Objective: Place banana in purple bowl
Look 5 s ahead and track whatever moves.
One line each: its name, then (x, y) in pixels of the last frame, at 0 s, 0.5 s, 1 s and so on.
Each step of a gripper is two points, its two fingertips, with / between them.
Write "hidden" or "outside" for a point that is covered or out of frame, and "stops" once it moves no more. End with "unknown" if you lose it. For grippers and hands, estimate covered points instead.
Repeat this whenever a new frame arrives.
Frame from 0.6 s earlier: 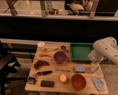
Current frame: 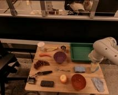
robot's right gripper: (92, 69)/(89, 56) (92, 69)/(89, 56) (92, 69)/(89, 56) (92, 69)/(89, 56) (91, 69)/(87, 56) (87, 69)/(83, 55) (82, 68)/(78, 55) (78, 67)/(74, 54) (75, 66)/(71, 53) (72, 65)/(68, 53) (69, 64)/(64, 52)

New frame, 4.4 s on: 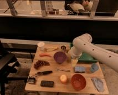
robot's right gripper: (72, 65)/(68, 53) (69, 64)/(65, 52) (66, 62)/(62, 50) (64, 61)/(60, 49) (62, 59)/(58, 48) (60, 58)/(56, 47) (58, 56)/(54, 46) (58, 54)/(56, 48) (58, 53)/(58, 52) (61, 53)/(60, 53) (61, 57)/(59, 51)

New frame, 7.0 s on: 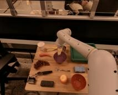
yellow banana: (51, 50) (51, 50) (51, 50) (51, 50) (51, 50) (51, 50) (51, 50) (52, 50) (53, 50) (54, 50) (54, 48)
robot's right gripper: (58, 53)/(55, 44) (57, 52)/(52, 42) (55, 51)/(50, 41) (54, 50)/(49, 40) (54, 50)/(50, 41) (54, 51)/(50, 42) (53, 52)/(50, 43) (53, 52)/(50, 44) (52, 51)/(50, 46) (52, 48)/(52, 48) (53, 46)/(53, 46)

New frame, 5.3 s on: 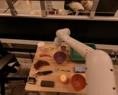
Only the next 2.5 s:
yellow banana: (55, 48) (57, 52) (59, 54) (60, 54) stops
robot's right gripper: (54, 47)/(54, 47) (56, 52)/(56, 51) (59, 53)/(59, 53) (61, 53)/(61, 53) stops

